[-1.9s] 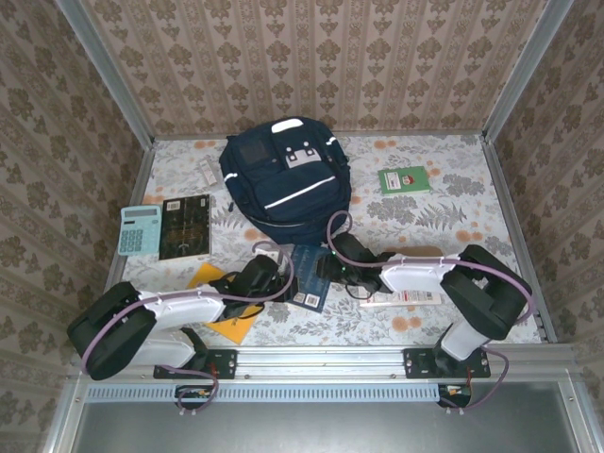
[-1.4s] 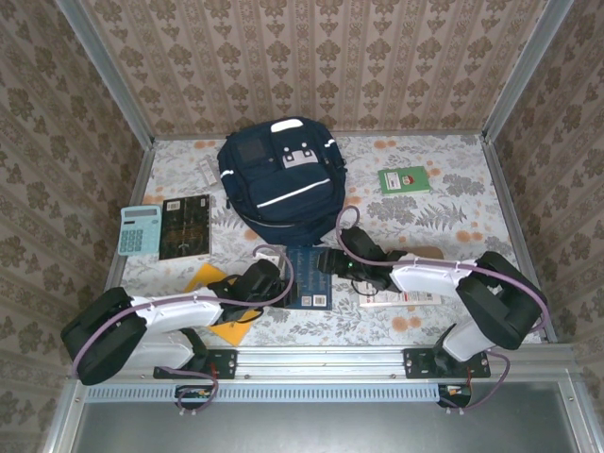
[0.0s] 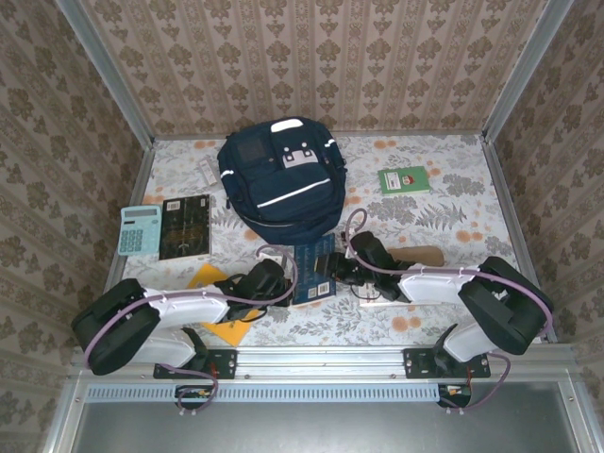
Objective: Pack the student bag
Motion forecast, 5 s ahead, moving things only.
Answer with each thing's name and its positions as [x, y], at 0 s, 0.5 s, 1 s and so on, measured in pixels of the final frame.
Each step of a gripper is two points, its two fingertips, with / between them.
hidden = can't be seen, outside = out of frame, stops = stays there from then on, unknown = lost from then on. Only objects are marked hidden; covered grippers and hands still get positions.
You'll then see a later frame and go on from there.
blue book: [314, 270] [314, 269] [343, 249] [367, 248] [374, 249] [368, 249] [361, 249] [361, 249] [361, 249] [358, 247] [355, 244]
left gripper: [295, 289]/[293, 298] [295, 289]/[293, 298] [298, 254]/[294, 263] [313, 232]/[307, 241] [324, 225]/[316, 234] [319, 219]/[313, 225] [313, 212]/[308, 215] [325, 217]/[318, 225] [334, 219]/[327, 227] [327, 214]/[322, 219] [321, 209]/[317, 211]
right gripper: [314, 263]/[319, 269] [321, 264]/[323, 268] [350, 250]/[352, 254] [371, 250]/[372, 254] [377, 251]/[378, 255] [373, 251]/[374, 255] [367, 250]/[368, 254] [367, 250]/[368, 254] [367, 250]/[368, 253] [364, 248]/[365, 251] [361, 245]/[362, 249]

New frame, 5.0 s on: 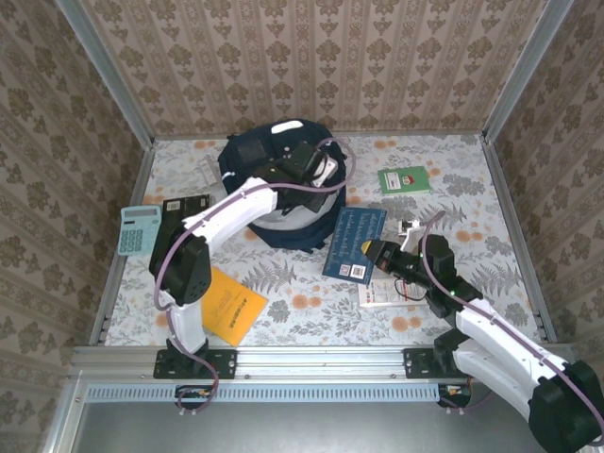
blue book: [355, 244] [334, 208] [315, 176] [308, 168] hidden hidden hidden hidden hidden hidden hidden
yellow book: [221, 304] [221, 304] [221, 304] [221, 304] [221, 304] [221, 304] [221, 304] [221, 304] [221, 304] [230, 299] [252, 286]
left gripper: [321, 209]/[317, 211] [317, 180]/[313, 183] [317, 158]/[313, 161] [329, 163]/[325, 166] [328, 166]/[324, 169] [315, 173]/[311, 178] [301, 186]/[297, 197] [280, 220]/[275, 232] [254, 268]/[248, 276] [245, 291]/[239, 298] [262, 279]/[257, 286]
right gripper: [361, 245]/[362, 249] [340, 210]/[341, 214] [319, 180]/[320, 184] [305, 174]/[306, 178] [305, 173]/[304, 181] [314, 188]/[312, 200] [322, 218]/[325, 230] [310, 242]/[314, 252] [283, 261]/[288, 270] [269, 273]/[273, 282] [274, 274]/[278, 283]

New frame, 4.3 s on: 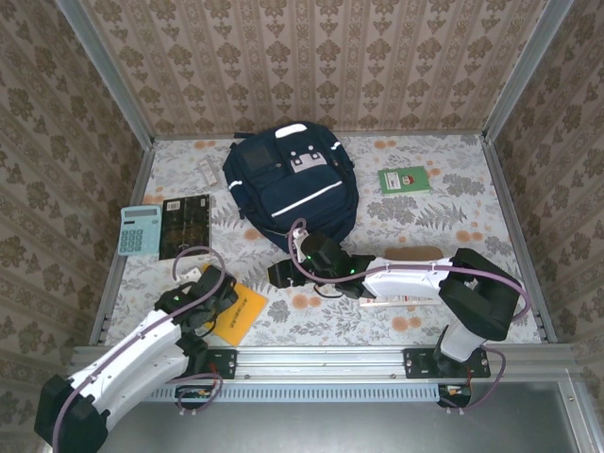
yellow book: [221, 304] [243, 291] [257, 283] [258, 283] [257, 281] [258, 277] [265, 272] [271, 267] [270, 267] [262, 275] [268, 270]
left gripper: [238, 296]/[232, 303] [255, 284]/[250, 291] [261, 282]/[256, 290] [255, 291]/[250, 299] [257, 290]/[253, 297] [261, 284]/[256, 292] [264, 280]/[260, 290] [271, 275]/[268, 285] [273, 273]/[270, 285] [263, 284]/[260, 293] [266, 281]/[264, 289]
right gripper: [267, 273]/[272, 281] [272, 273]/[276, 282] [274, 277]/[278, 285] [272, 280]/[277, 288] [271, 277]/[276, 285] [273, 273]/[278, 282] [277, 268]/[281, 277] [278, 267]/[282, 275] [273, 272]/[278, 280] [268, 277]/[274, 285] [272, 272]/[278, 278]

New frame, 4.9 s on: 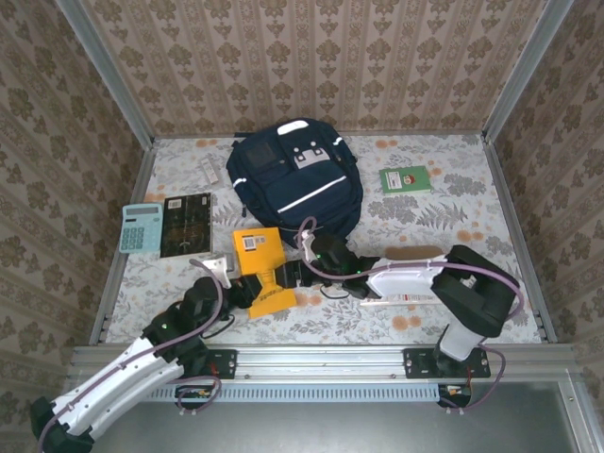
yellow book: [264, 272] [282, 264] [291, 258] [285, 250] [280, 246] [283, 245] [287, 244] [293, 243] [363, 226] [376, 232] [389, 237]
left gripper: [263, 283]/[261, 292] [279, 273]/[276, 279] [286, 266]/[283, 271] [278, 257]/[277, 262] [274, 253]/[274, 258] [277, 252]/[276, 257] [280, 252]/[279, 257] [283, 249]/[280, 258] [290, 229]/[286, 239] [307, 228]/[302, 237] [324, 226]/[317, 234]
right gripper: [269, 275]/[276, 281] [282, 260]/[286, 265] [289, 253]/[292, 257] [295, 255]/[300, 260] [296, 259]/[303, 264] [290, 257]/[295, 262] [292, 255]/[296, 260] [298, 255]/[300, 259] [359, 243]/[360, 247] [369, 247]/[369, 252] [379, 252]/[379, 257]

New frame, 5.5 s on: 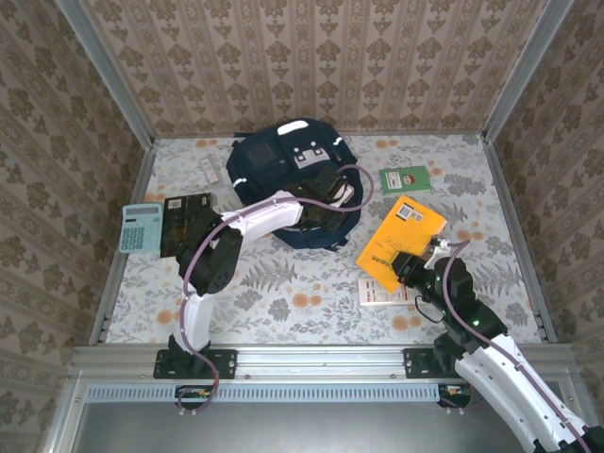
navy backpack: [295, 183] [302, 194] [306, 200] stops
yellow book: [401, 243] [402, 243] [404, 244] [408, 248] [408, 248] [406, 248] [403, 248] [404, 250] [410, 253] [413, 255] [399, 253]
left gripper: [341, 225]/[333, 232] [348, 233]/[340, 240] [355, 237]/[348, 245] [361, 235]/[354, 243] [361, 234]/[353, 243] [356, 232]/[347, 242] [352, 230]/[342, 240] [352, 231]/[343, 241] [360, 237]/[352, 245] [364, 240]/[358, 247] [354, 229]/[350, 233]
right gripper: [389, 257]/[389, 261] [389, 257]/[389, 261] [392, 259]/[392, 264] [396, 262]/[396, 267] [396, 262]/[396, 267] [394, 262]/[394, 267] [392, 262]/[392, 266] [393, 263]/[393, 268] [399, 267]/[399, 272] [401, 269]/[401, 274] [389, 265]/[389, 270]

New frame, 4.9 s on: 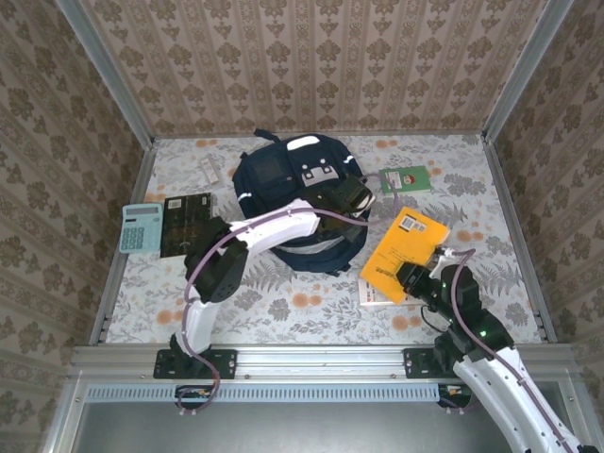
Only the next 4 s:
yellow book: [405, 254] [379, 241] [352, 211] [327, 186] [315, 182] [318, 189] hidden hidden hidden
left gripper: [357, 236]/[353, 240] [340, 207]/[336, 211] [334, 192]/[331, 196] [333, 183]/[329, 186] [331, 179]/[327, 183] [328, 179]/[322, 185] [331, 188]/[326, 201] [256, 185]/[254, 197] [229, 197]/[231, 207]
right gripper: [394, 267]/[394, 272] [373, 251]/[373, 256] [344, 221]/[344, 226] [318, 195]/[318, 200] [308, 188]/[308, 196] [312, 198]/[313, 209] [332, 213]/[334, 225] [329, 231]/[334, 243] [326, 237]/[331, 248]

